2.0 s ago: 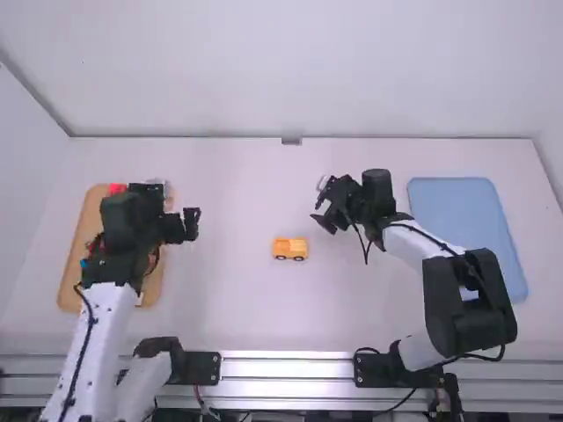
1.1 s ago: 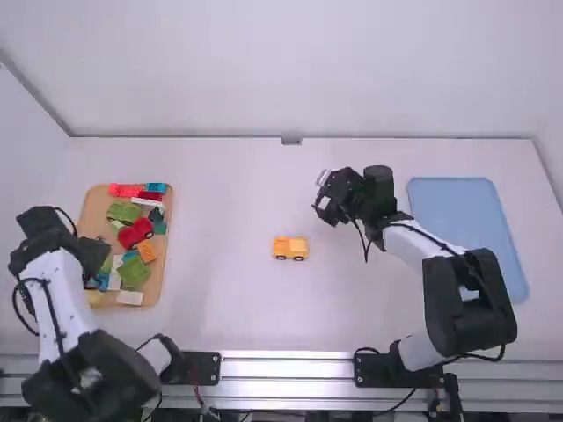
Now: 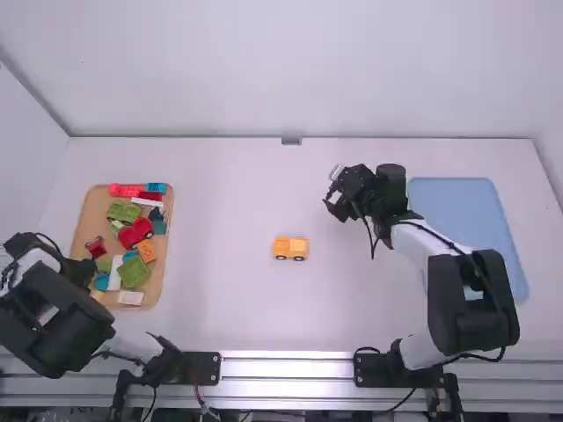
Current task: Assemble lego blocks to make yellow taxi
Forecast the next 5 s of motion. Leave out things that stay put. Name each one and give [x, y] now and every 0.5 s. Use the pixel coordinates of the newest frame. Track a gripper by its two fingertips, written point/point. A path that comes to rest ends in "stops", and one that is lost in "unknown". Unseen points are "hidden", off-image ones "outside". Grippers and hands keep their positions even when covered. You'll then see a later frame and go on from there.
small yellow lego brick: [92, 298] [92, 297] [114, 281] [169, 243] hidden hidden [252, 247] stops
robot's left gripper: [79, 302]/[89, 281] [90, 302]/[96, 290] [88, 300]/[93, 290] [140, 241]/[147, 233] [220, 226]/[229, 228] [252, 237]/[253, 245] [251, 245]/[250, 254] [253, 230]/[254, 258] [238, 225]/[242, 258] [239, 222]/[244, 254] [255, 234]/[252, 261]
robot's right gripper: [324, 199]/[344, 170] [324, 199]/[344, 170] [324, 199]/[344, 170] [321, 200]/[341, 171] [320, 201]/[340, 172] [320, 200]/[340, 172] [319, 200]/[341, 172] [319, 200]/[340, 173] [310, 204]/[329, 175] [306, 208]/[322, 177] [301, 219]/[314, 186]

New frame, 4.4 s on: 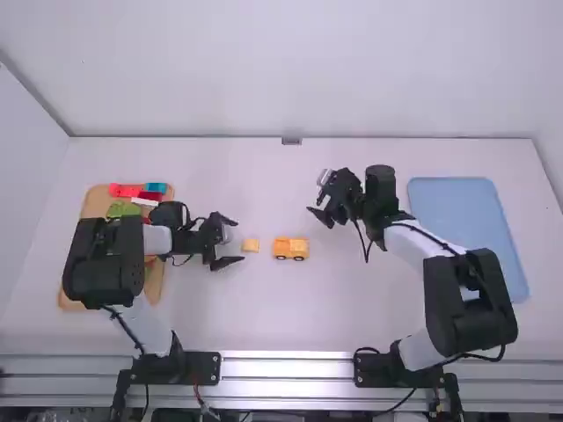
small yellow lego brick: [251, 245] [251, 245] [251, 245] [253, 243] [271, 239] [281, 241] stops
robot's left gripper: [238, 226]/[244, 258] [252, 234]/[250, 264] [253, 235]/[252, 251] [254, 243]/[254, 252] [274, 234]/[273, 244] [281, 236]/[281, 246] [281, 239]/[281, 248] [281, 239]/[281, 248] [282, 239]/[282, 248] [285, 239]/[285, 249] [284, 235]/[284, 259]
robot's right gripper: [308, 207]/[325, 176] [301, 218]/[314, 185] [301, 220]/[313, 187] [302, 228]/[313, 196] [294, 256]/[296, 223] [290, 261]/[292, 230] [290, 255]/[291, 238] stops

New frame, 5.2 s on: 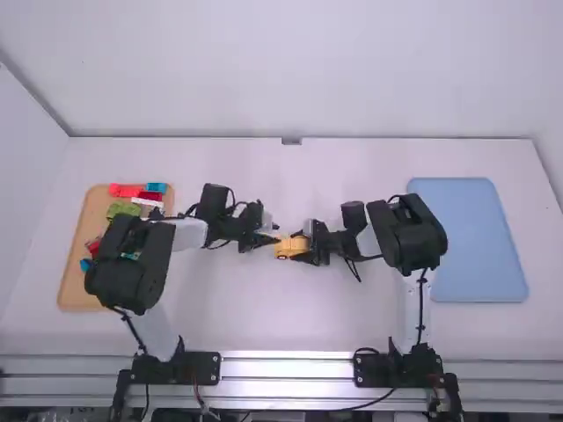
robot's left gripper: [279, 228]/[280, 243] [288, 244]/[288, 244] [287, 245]/[287, 245] [277, 216]/[277, 216] [250, 189]/[264, 220] [246, 190]/[263, 218] [196, 199]/[231, 202] [123, 219]/[158, 203] [127, 226]/[149, 214] [137, 238]/[152, 230] [134, 250]/[150, 241]
robot's right gripper: [291, 255]/[291, 237] [291, 255]/[292, 237] [291, 254]/[292, 237] [291, 254]/[292, 236] [292, 258]/[296, 228] [314, 253]/[323, 221] [329, 216]/[352, 190] [321, 210]/[345, 184] stops

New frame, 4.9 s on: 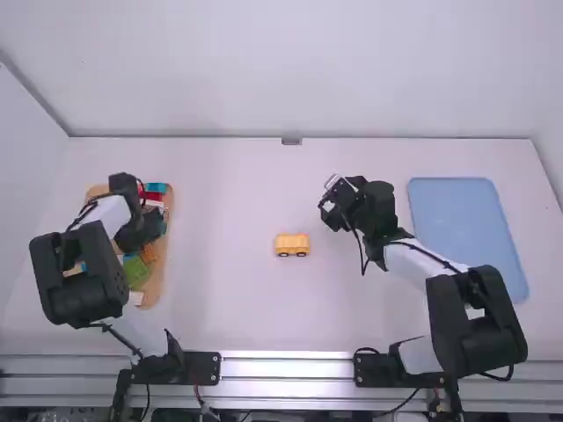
orange-yellow lego brick: [147, 251] [148, 252] hidden hidden [238, 189] [254, 186] [267, 180] [270, 173] [279, 161] [272, 184] [265, 206]
robot's left gripper: [133, 248]/[150, 239] [137, 255]/[152, 247] [144, 260]/[154, 254] [147, 248]/[156, 244] [192, 194]/[201, 195] [260, 187]/[265, 195] [269, 189]/[272, 198] [267, 183]/[273, 202] [250, 192]/[270, 208] [217, 184]/[247, 194] [168, 173]/[211, 184]
robot's right gripper: [321, 206]/[345, 179] [320, 206]/[345, 179] [320, 206]/[344, 179] [311, 210]/[334, 182] [292, 195]/[308, 164] [272, 198]/[266, 169] [266, 195]/[262, 180] [265, 190]/[263, 182] [273, 166]/[273, 158] [282, 194]/[288, 189] [281, 217]/[285, 209]

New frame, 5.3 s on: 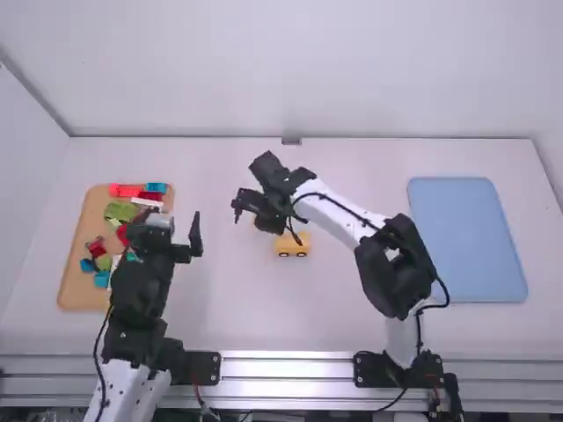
orange-yellow lego brick: [261, 220] [258, 230] [255, 242] stops
robot's left gripper: [155, 205]/[199, 211] [133, 218]/[180, 216] [128, 220]/[174, 215] [128, 220]/[174, 215] [128, 220]/[174, 215] [156, 207]/[199, 212] [224, 209]/[245, 238] [253, 225]/[254, 258] [253, 225]/[255, 257] [250, 233]/[255, 263] [251, 238]/[253, 255]
robot's right gripper: [264, 224]/[266, 215] [257, 226]/[258, 217] [253, 249]/[254, 241] [251, 251]/[252, 238] [253, 253]/[257, 223] [267, 192]/[281, 160] [299, 212]/[319, 186] [304, 217]/[324, 191] [311, 228]/[321, 198] [309, 231]/[317, 199] [308, 231]/[316, 199]

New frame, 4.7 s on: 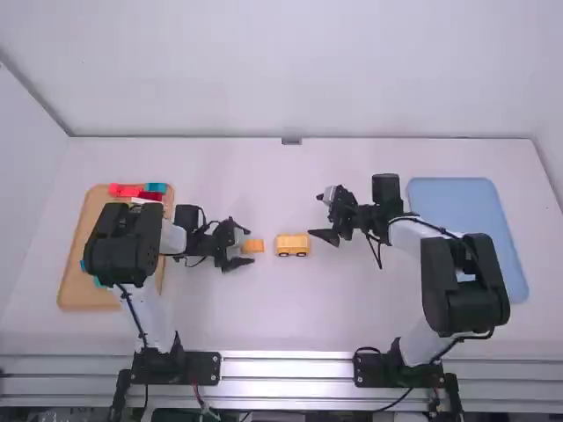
orange-yellow lego brick: [252, 246] [252, 246] [253, 246] [260, 238] [265, 237] [268, 235] [272, 236] [278, 237] [284, 237] [289, 240] [292, 240]
robot's left gripper: [251, 233]/[254, 260] [253, 241]/[254, 252] [253, 242]/[254, 251] [260, 233]/[261, 243] [264, 235]/[265, 245] [267, 231]/[268, 241] [271, 233]/[271, 242] [275, 233]/[276, 243] [284, 231]/[284, 241] [288, 234]/[288, 243] [292, 235]/[292, 245]
robot's right gripper: [309, 231]/[317, 198] [308, 231]/[316, 199] [308, 234]/[316, 202] [298, 255]/[303, 222] [294, 254]/[296, 223] [295, 255]/[296, 226] [296, 258]/[296, 232] stops

